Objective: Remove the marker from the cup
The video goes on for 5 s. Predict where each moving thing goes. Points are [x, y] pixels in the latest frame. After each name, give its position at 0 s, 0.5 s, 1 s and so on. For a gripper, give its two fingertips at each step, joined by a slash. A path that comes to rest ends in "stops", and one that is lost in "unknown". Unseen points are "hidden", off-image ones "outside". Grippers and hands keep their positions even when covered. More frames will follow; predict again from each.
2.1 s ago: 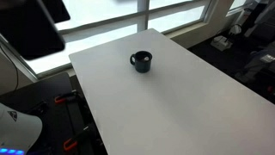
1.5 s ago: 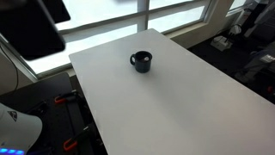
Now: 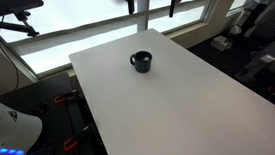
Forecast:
gripper: [170, 15]/[134, 13] [168, 40]/[136, 36] [172, 39]/[142, 38] [172, 36]/[148, 36] [165, 39]/[145, 38] [157, 45]/[139, 44] [157, 46]/[139, 45] [157, 48]/[141, 48] [153, 47]/[139, 47] [152, 48]/[139, 49] [152, 52]/[139, 53]

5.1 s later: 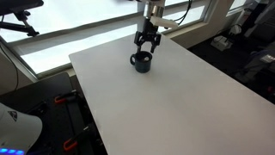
marker with white end: [144, 60] [144, 60] [144, 60] [144, 60] [144, 60] [144, 60] [144, 61] [144, 61] [145, 58] [148, 48] [151, 50]
gripper: [151, 52]/[139, 53] [149, 53]/[139, 53] [150, 55]/[140, 55] [151, 56]/[142, 56] [151, 56]/[142, 57] [151, 56]/[142, 57] [148, 62]/[142, 62] [147, 63]/[144, 63] [148, 59]/[145, 59] [151, 49]/[148, 49] [155, 52]/[151, 51]

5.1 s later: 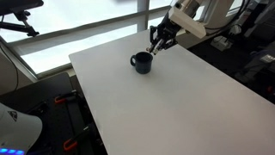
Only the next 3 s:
marker with white end: [152, 50] [150, 61] [152, 69] [151, 75] [147, 77] [144, 79] [142, 83]
gripper: [154, 54]/[151, 52] [150, 67]/[146, 65] [152, 74]/[149, 72] [152, 79]/[149, 77] [145, 81]/[142, 79] [145, 82]/[143, 80] [147, 83]/[142, 79]

